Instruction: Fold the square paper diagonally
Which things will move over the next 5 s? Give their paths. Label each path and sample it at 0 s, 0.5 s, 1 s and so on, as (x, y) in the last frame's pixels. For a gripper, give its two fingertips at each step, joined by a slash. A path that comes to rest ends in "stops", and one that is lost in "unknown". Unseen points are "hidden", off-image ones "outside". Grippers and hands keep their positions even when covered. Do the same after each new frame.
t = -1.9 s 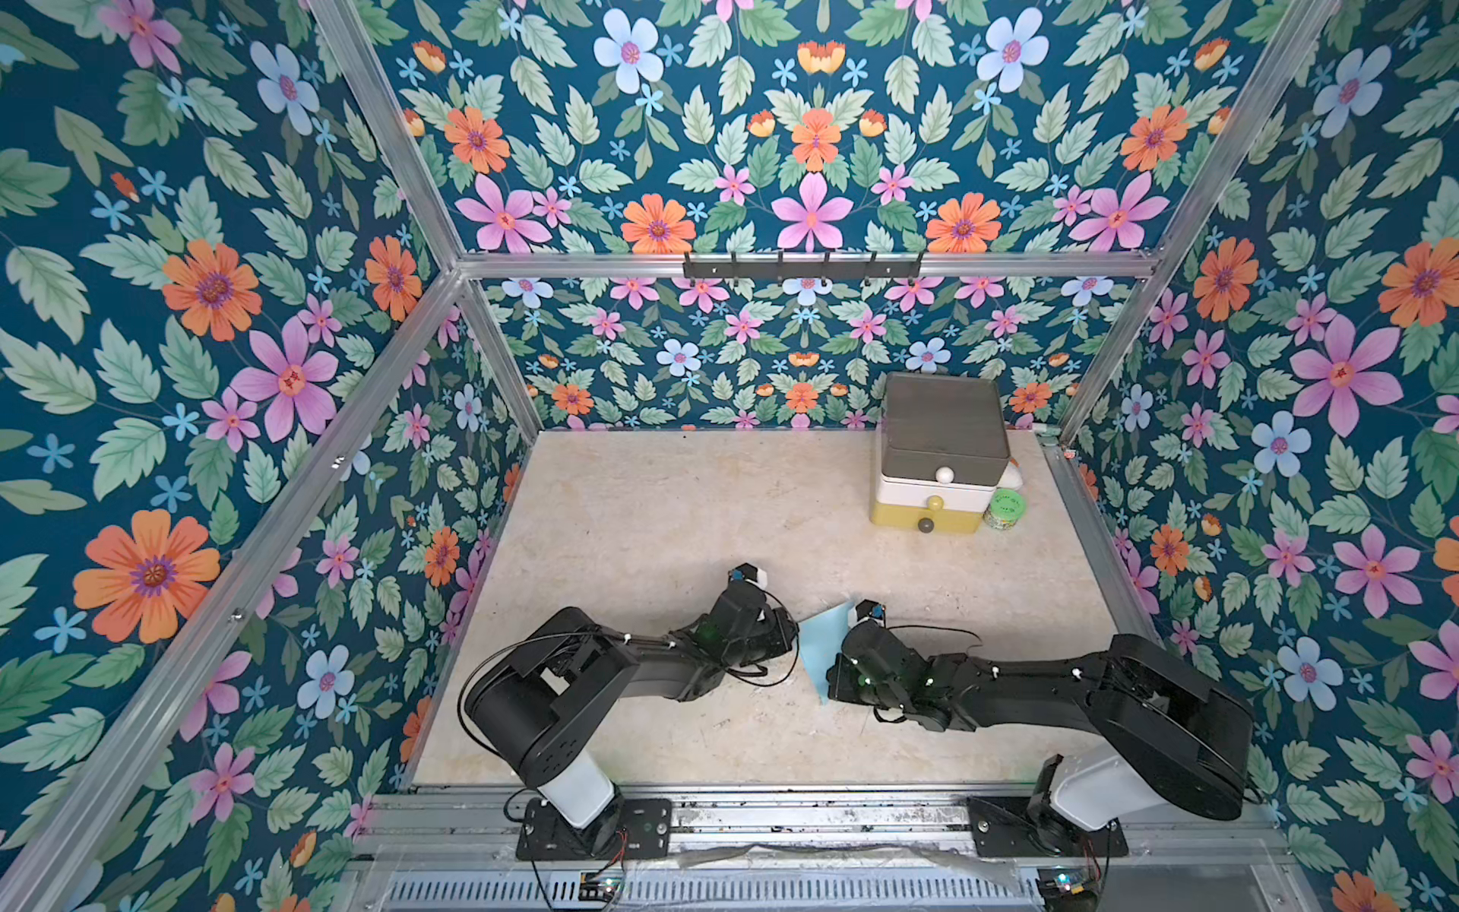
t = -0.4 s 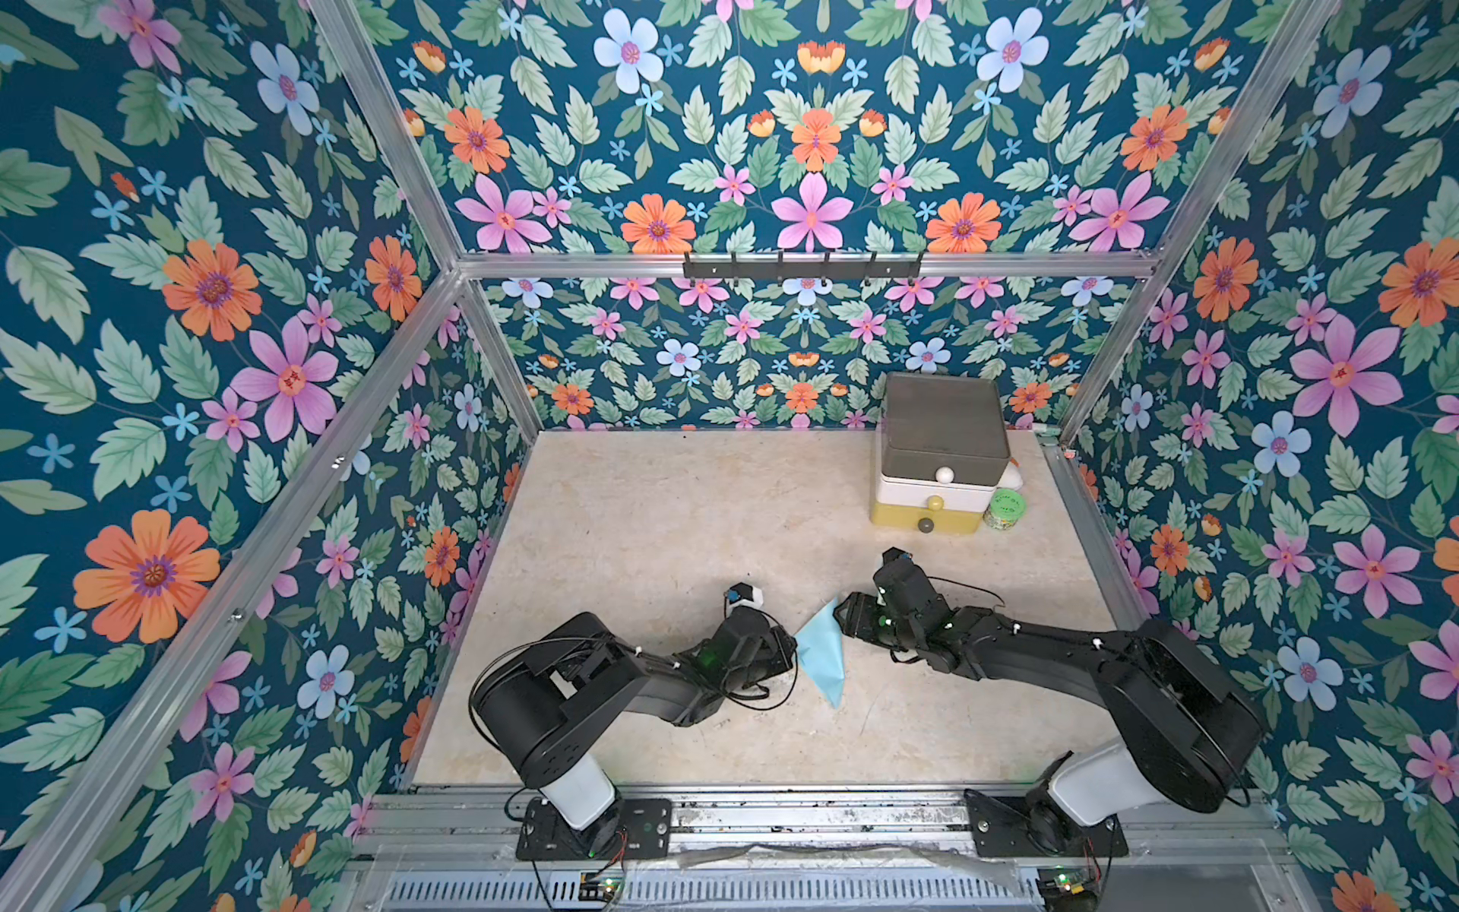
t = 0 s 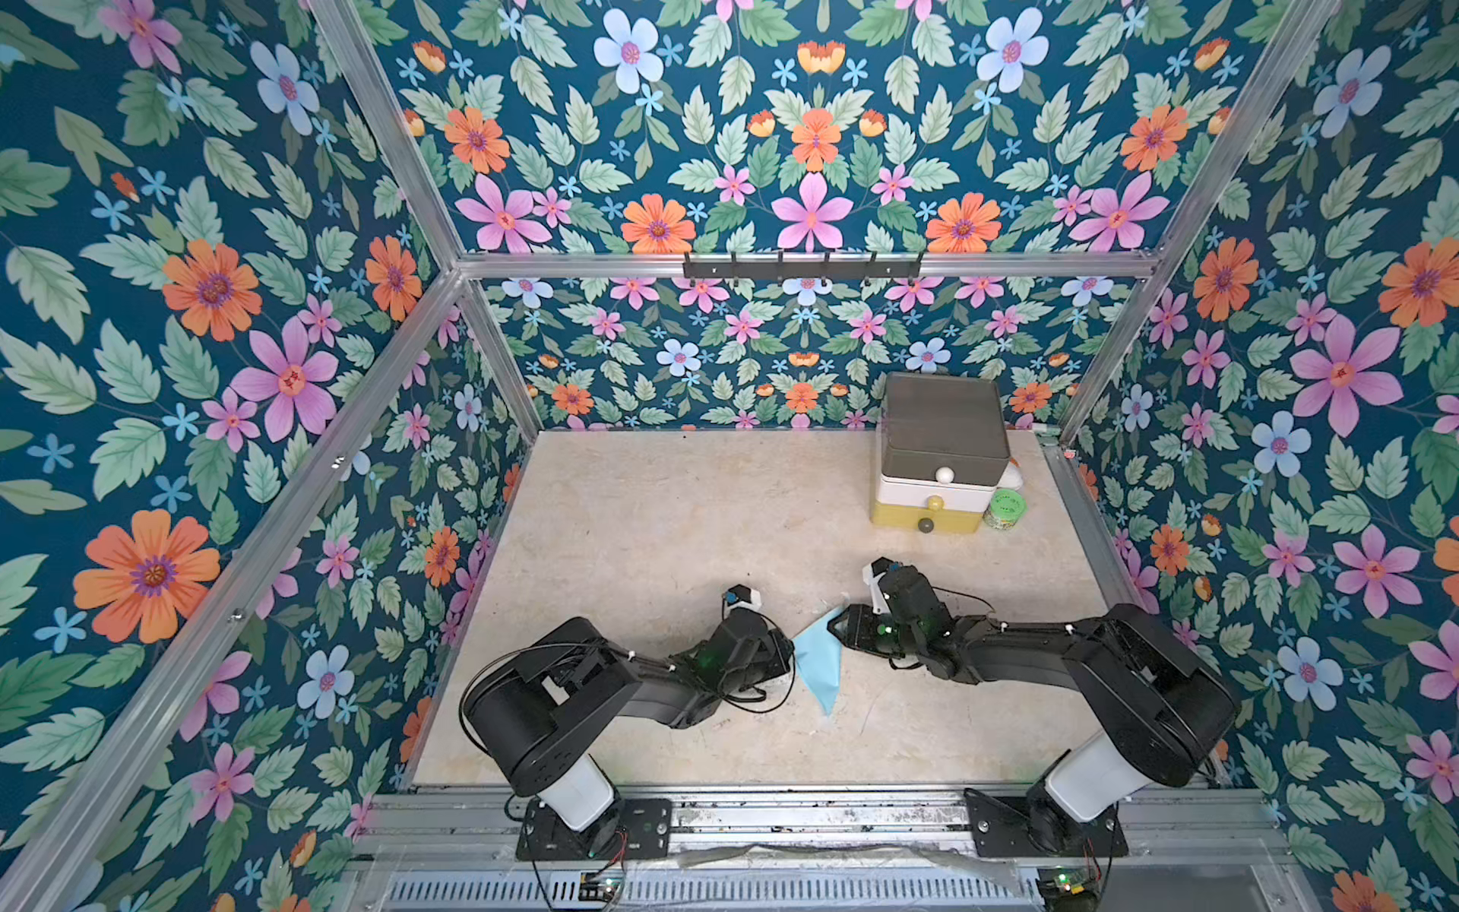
light blue paper: (816, 657) (816, 659) (816, 659) (820, 660) (826, 658) (829, 654) (832, 654) (834, 654) (832, 652) (840, 652) (846, 652)
right gripper: (828, 622)/(828, 629) (825, 627)/(825, 634) (825, 627)/(825, 634) (825, 626)/(825, 633) (825, 632)/(825, 639) (827, 645)/(827, 652) (833, 651)/(833, 658) (839, 657)/(839, 663) (834, 653)/(834, 660) (844, 656)/(844, 662) (849, 655)/(849, 662)

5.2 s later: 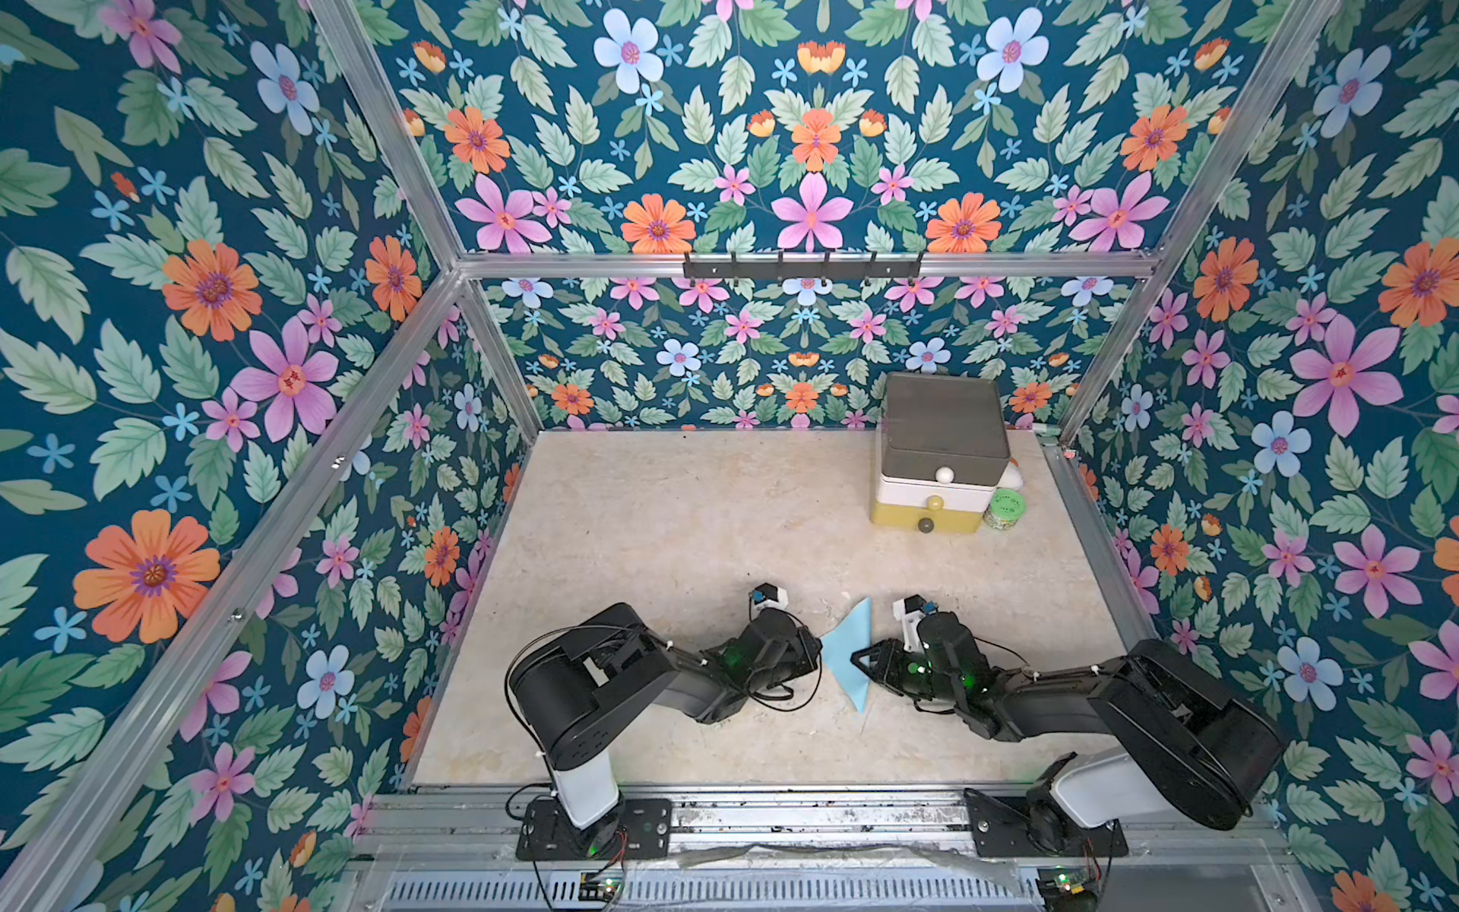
right gripper: (850, 654)/(850, 661) (853, 657)/(853, 663) (849, 655)/(849, 662) (848, 653)/(848, 660) (848, 651)/(848, 658) (849, 650)/(849, 657) (850, 650)/(850, 657) (850, 644)/(850, 651) (852, 629)/(852, 636) stops

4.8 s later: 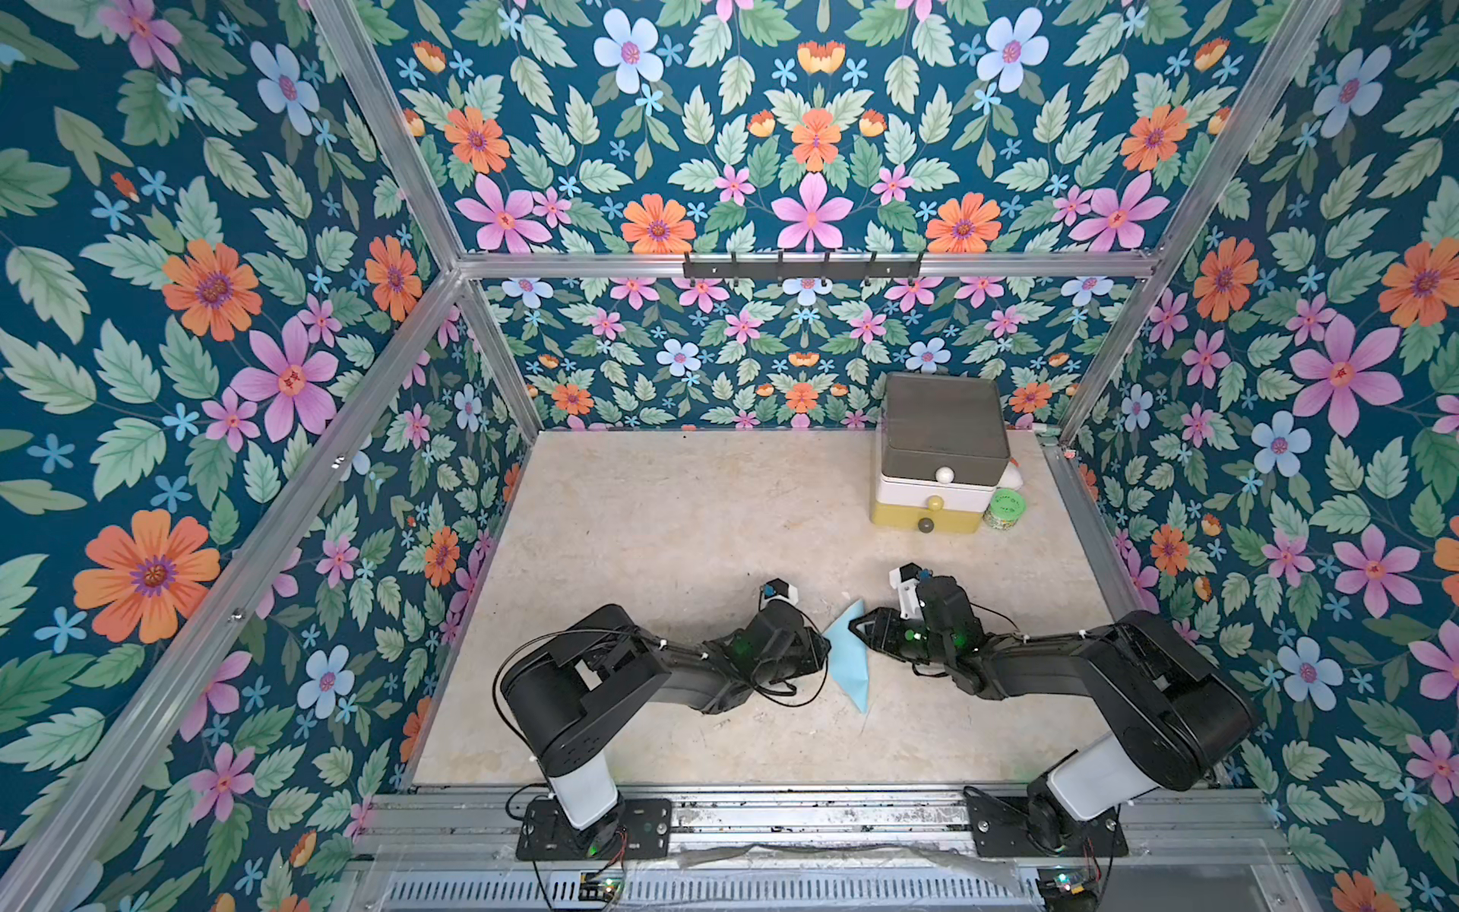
left gripper: (830, 641)/(828, 648) (831, 639)/(828, 646) (837, 632)/(834, 639) (836, 634)/(834, 641) (833, 637)/(830, 643) (830, 639)/(828, 646) (830, 643)/(828, 650) (833, 645)/(830, 652) (834, 644)/(832, 650) (834, 645)/(832, 652) (863, 626)/(861, 632)
right gripper: (848, 622)/(848, 629) (848, 625)/(848, 632) (850, 627)/(850, 634) (848, 627)/(848, 634) (844, 626)/(844, 632) (841, 624)/(841, 631) (843, 620)/(843, 627) (850, 616)/(850, 623) (853, 643)/(853, 650) (859, 650)/(859, 657) (862, 652)/(862, 659)

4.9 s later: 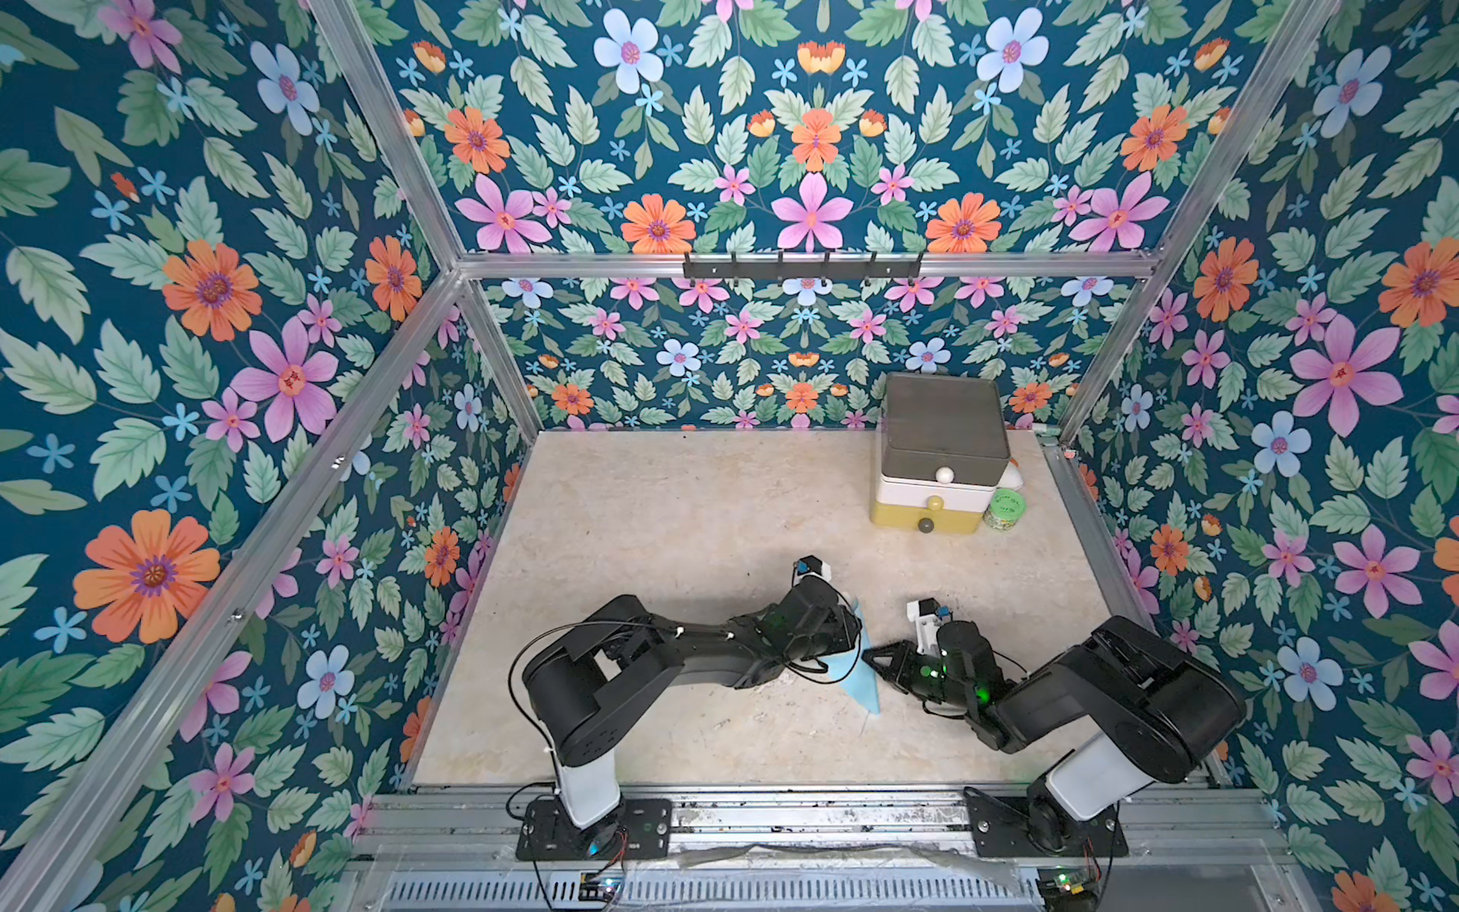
left gripper: (862, 625)/(859, 632) (873, 632)/(871, 638) (873, 627)/(871, 634) (871, 627)/(869, 634) (869, 627)/(867, 634) (866, 627)/(864, 634) (865, 628)/(863, 635) (862, 634)/(859, 640) (855, 645)/(853, 651) (857, 652)/(855, 658) (857, 684)/(855, 691)
right gripper: (862, 652)/(862, 659) (864, 652)/(864, 659) (866, 654)/(866, 661) (873, 687)/(873, 694) (878, 691)/(878, 698) (863, 679)/(863, 685) (868, 694)/(868, 700) (870, 675)/(870, 682) (849, 619)/(849, 626) stops

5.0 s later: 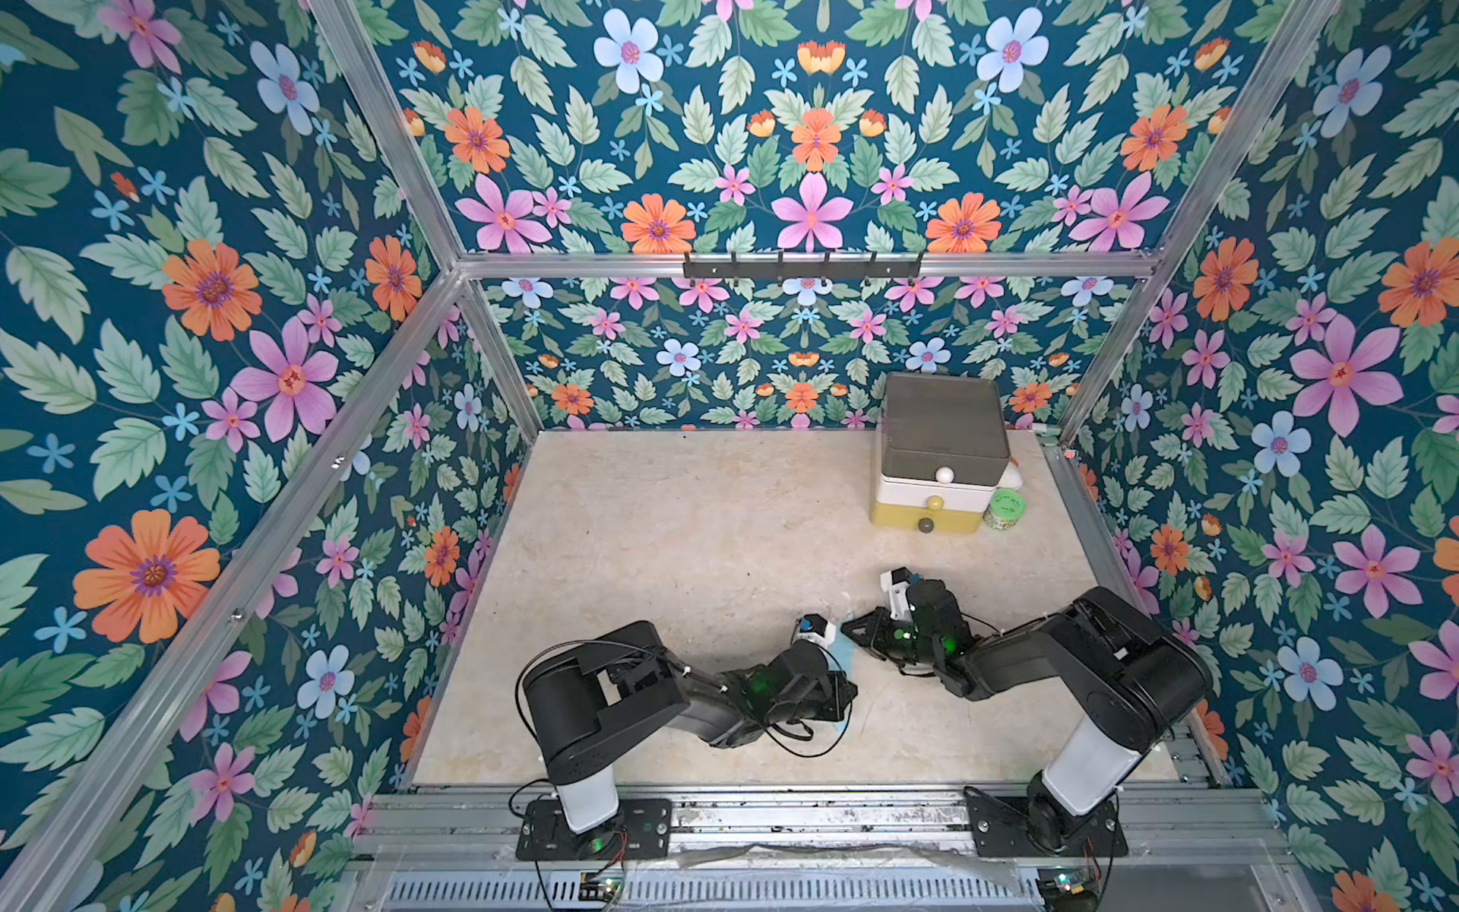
left gripper: (857, 686)/(855, 693) (850, 675)/(847, 682) (833, 679)/(831, 686) (832, 693)/(830, 700) (832, 693)/(830, 700) (833, 694)/(831, 701) (840, 695)/(837, 702) (843, 695)/(840, 702) (841, 696)/(839, 703) (843, 699)/(841, 706) (853, 725)/(850, 732)
right gripper: (841, 625)/(841, 632) (843, 627)/(843, 633) (841, 627)/(841, 634) (846, 629)/(846, 636) (844, 676)/(844, 683) (833, 676)/(833, 683) (836, 665)/(836, 672) (834, 659)/(834, 665) (822, 657)/(822, 664) (813, 626)/(813, 633) (810, 609)/(810, 616)

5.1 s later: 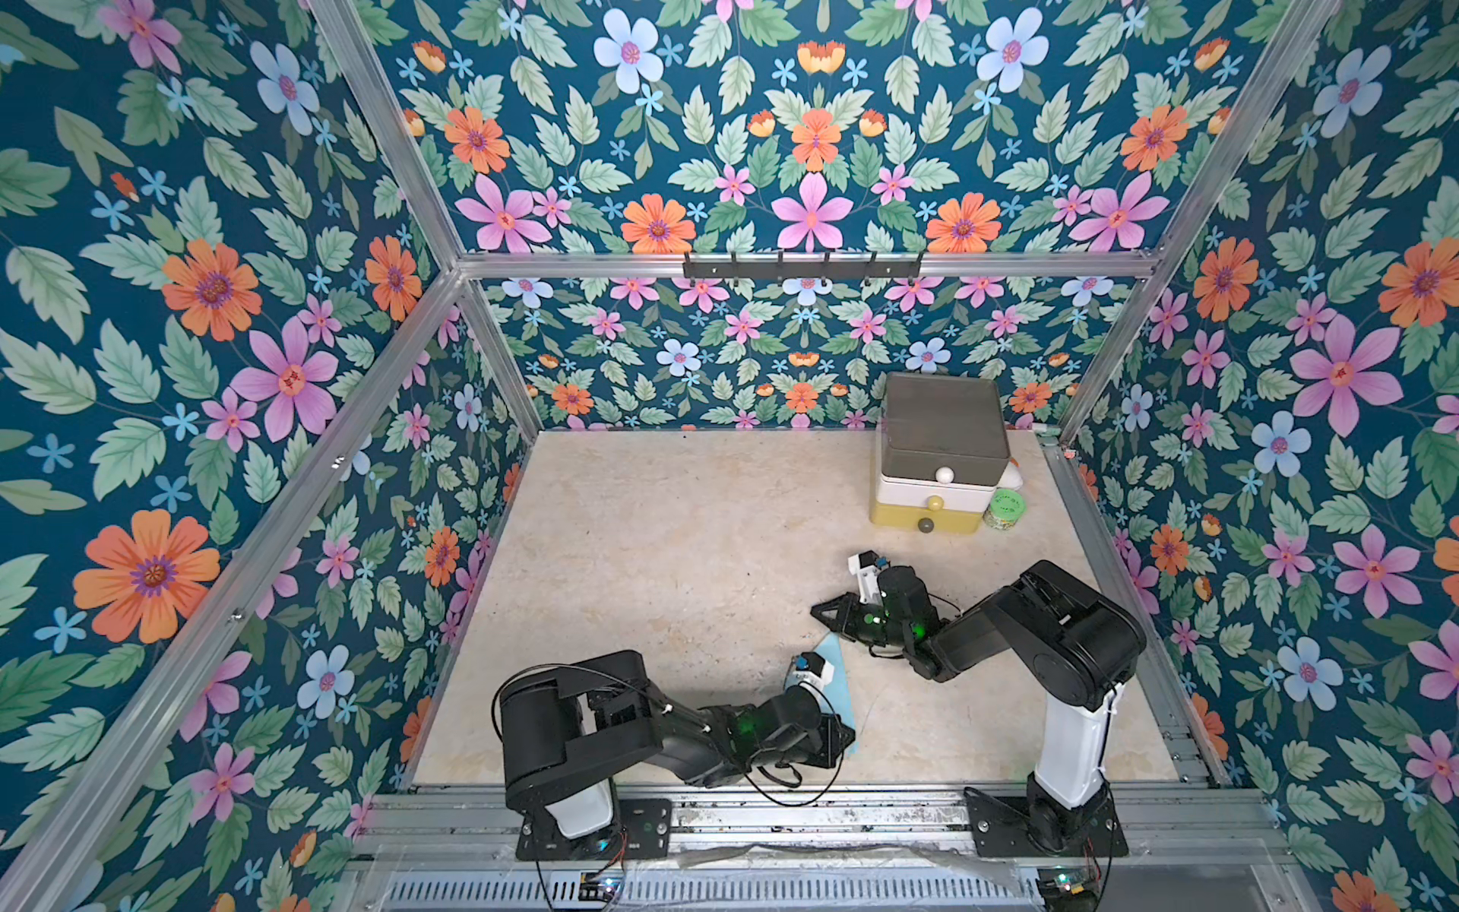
left gripper: (855, 732)/(853, 739) (828, 752)/(826, 759) (796, 687)/(793, 694) (798, 689)/(796, 695) (809, 694)/(807, 701) (818, 716)/(816, 723) stops
right gripper: (809, 606)/(809, 613) (824, 597)/(824, 603) (848, 596)/(848, 603) (825, 652)/(825, 658) (815, 678)/(815, 684) (817, 676)/(817, 683) (814, 666)/(814, 672) (822, 676)/(822, 683) (846, 652)/(846, 659) (858, 627)/(858, 634) (873, 600)/(872, 607)

